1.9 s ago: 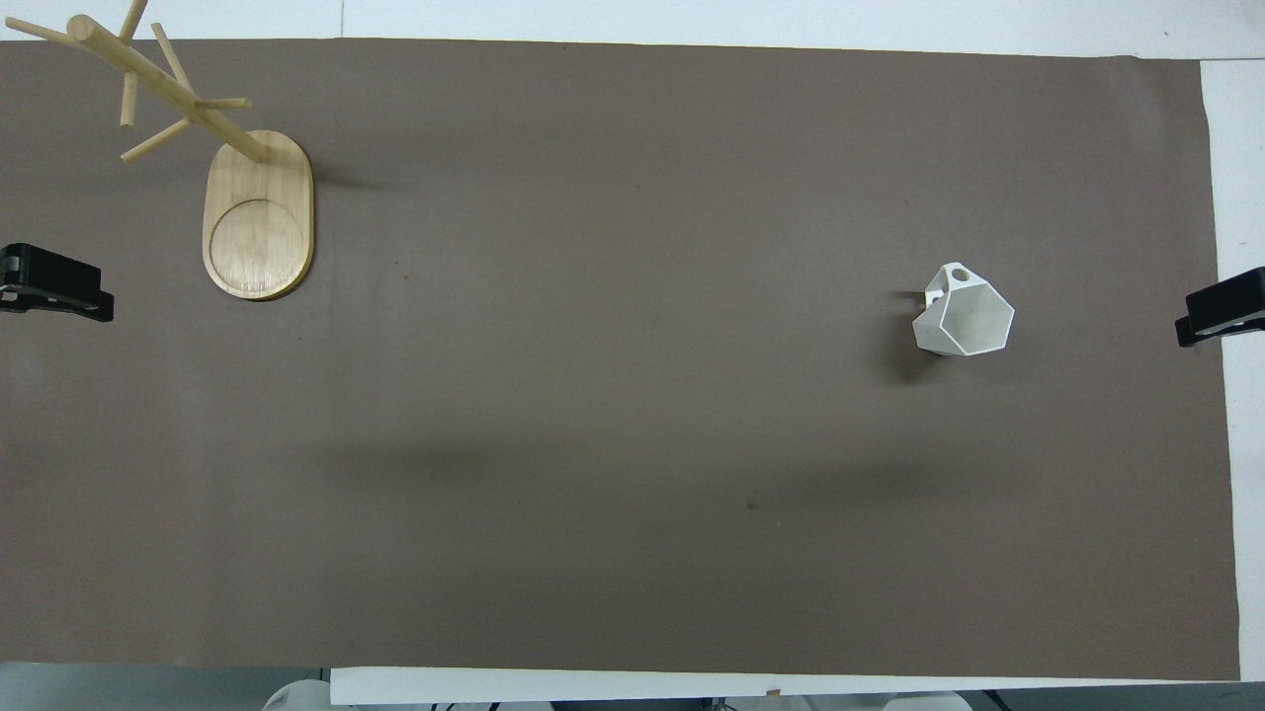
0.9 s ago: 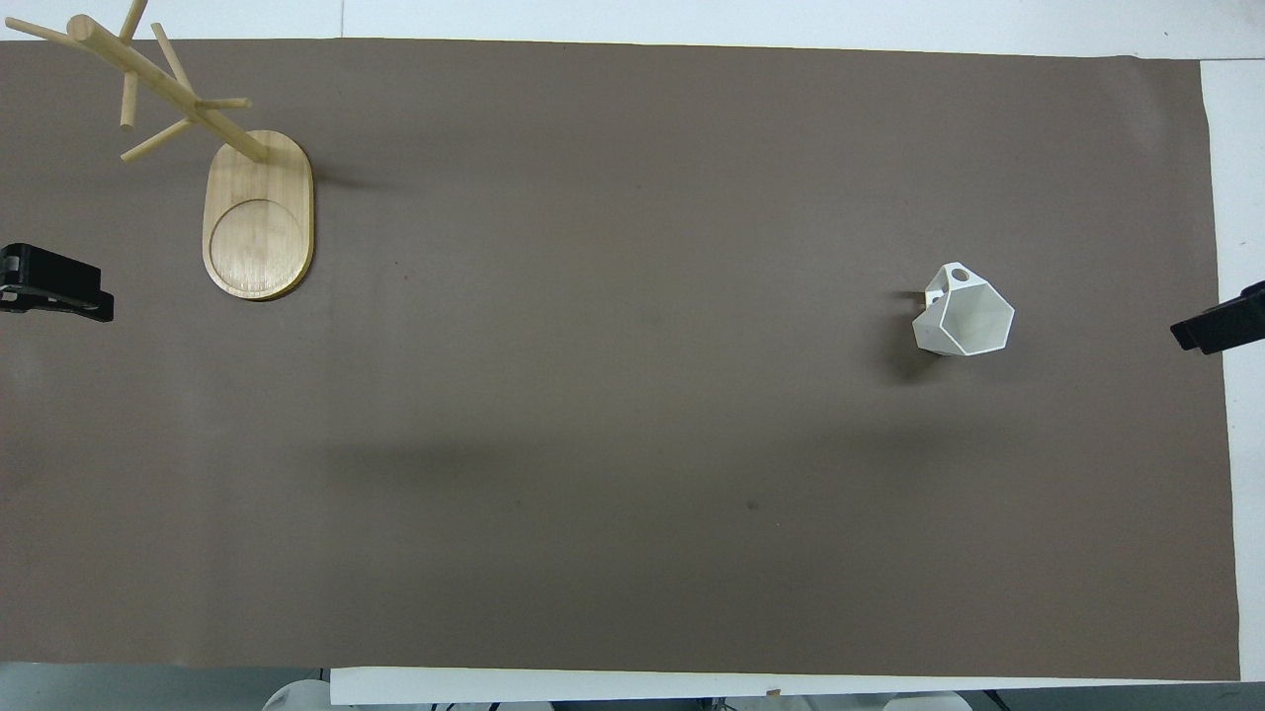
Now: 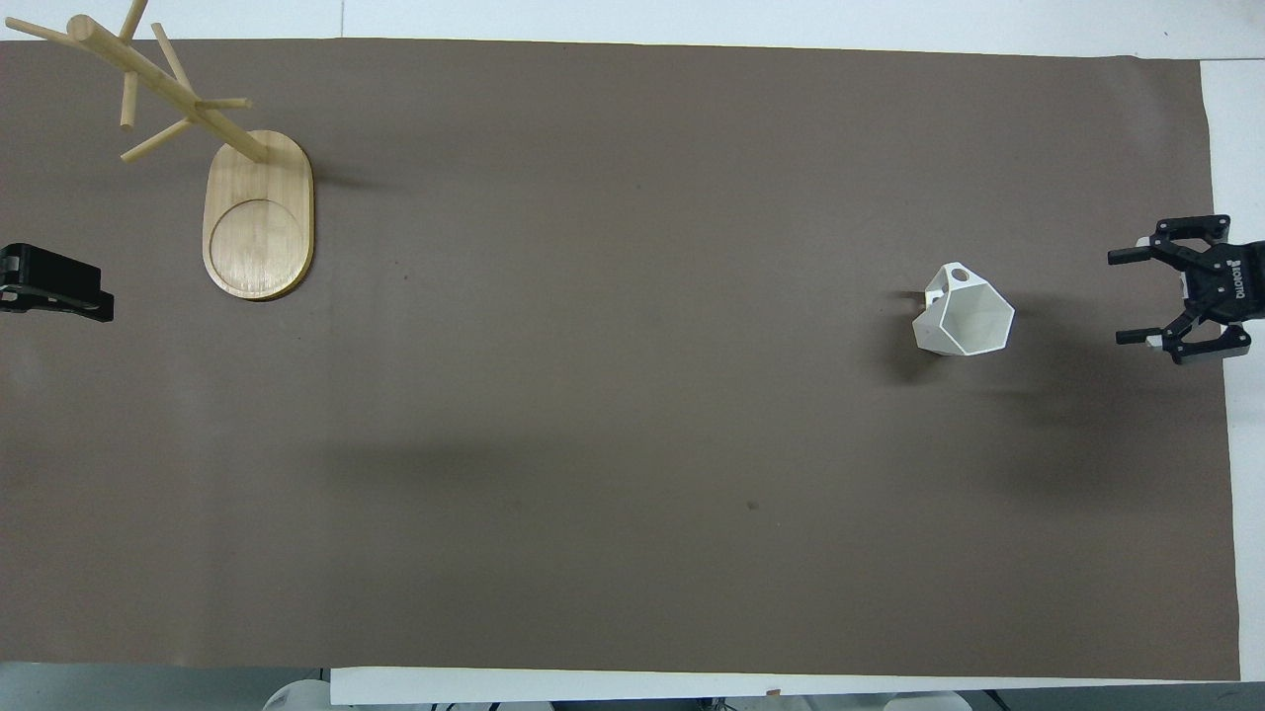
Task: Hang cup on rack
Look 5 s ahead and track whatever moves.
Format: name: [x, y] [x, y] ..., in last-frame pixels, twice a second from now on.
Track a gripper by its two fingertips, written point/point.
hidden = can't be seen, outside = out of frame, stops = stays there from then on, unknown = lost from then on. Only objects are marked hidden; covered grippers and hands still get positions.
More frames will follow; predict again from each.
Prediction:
white faceted cup: [963, 312] [963, 312] [962, 312] [961, 312] [960, 312] [959, 312] [945, 315] [875, 243] [683, 201] [557, 189] [519, 203]
robot's left gripper: [98, 308]/outside [98, 308]/outside [98, 308]/outside [98, 308]/outside [98, 308]/outside [98, 308]/outside [98, 308]/outside [98, 308]/outside [98, 308]/outside [98, 308]/outside [158, 271]/[46, 292]
robot's right gripper: [1107, 259]/[1115, 332] [1020, 277]/[1027, 349] [987, 271]/[994, 343] [965, 282]/[970, 352] [941, 290]/[949, 359] [921, 298]/[931, 367] [908, 305]/[916, 360] [833, 234]/[839, 293] [634, 180]/[622, 236] [546, 189]/[522, 241] [517, 198]/[496, 255]

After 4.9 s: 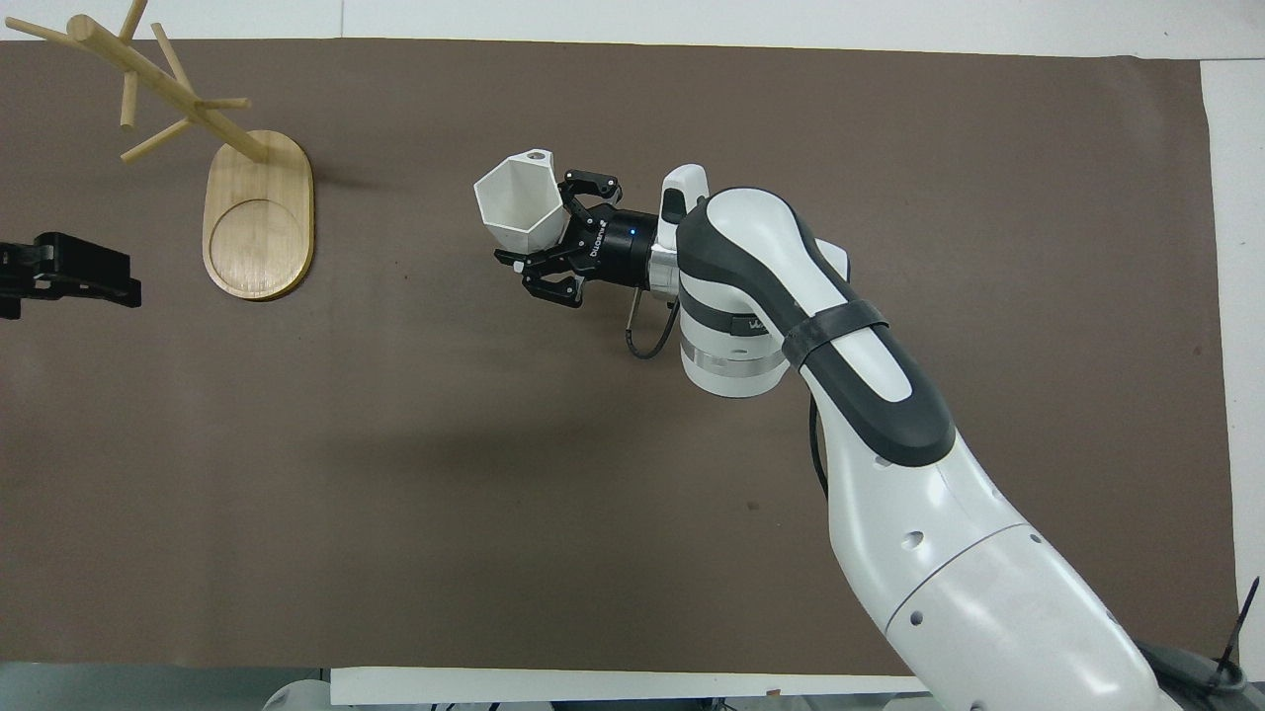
white faceted cup: [522, 201] [497, 218] [496, 219] [501, 216] [505, 215] [498, 206] [460, 178] [360, 136] [361, 189] [348, 179] [323, 139]
robot's left gripper: [133, 287]/[19, 302] [403, 218]/[318, 263] [456, 200]/[379, 245] [467, 218]/[424, 242] [464, 225]/[459, 227] [467, 221]/[462, 223] [434, 199]/[431, 201] [308, 156]/[305, 158] [323, 213]/[320, 215] [307, 203]/[306, 205] [293, 171]/[292, 174]
robot's right gripper: [520, 198]/[498, 253] [496, 206]/[480, 267] [496, 205]/[480, 266] [500, 202]/[484, 264] [502, 202]/[485, 263] [505, 198]/[489, 259] [564, 162]/[543, 241] [717, 151]/[708, 234] [885, 182]/[886, 262] [1023, 202]/[992, 274] [1187, 220]/[1103, 268]

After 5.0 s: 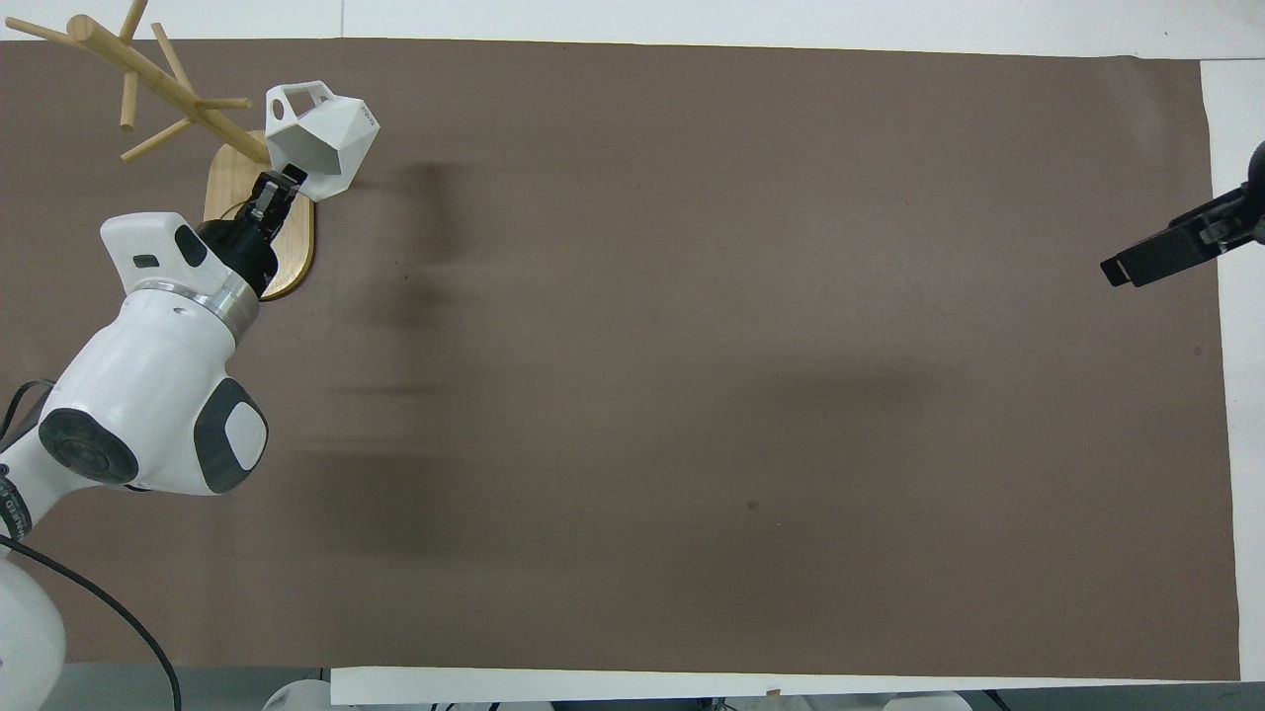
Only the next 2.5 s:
white faceted cup: [322, 138] [295, 133] [265, 137] [253, 134] stops
robot's left gripper: [293, 171]/[292, 174] [268, 163]/[268, 166] [243, 169]/[242, 172] [245, 183]/[240, 217] [222, 219]/[189, 284] [79, 253]/outside
robot's right gripper: [1190, 221]/[1105, 269] outside/[1172, 310] outside/[1160, 333] [1259, 334]/[1151, 338] stops

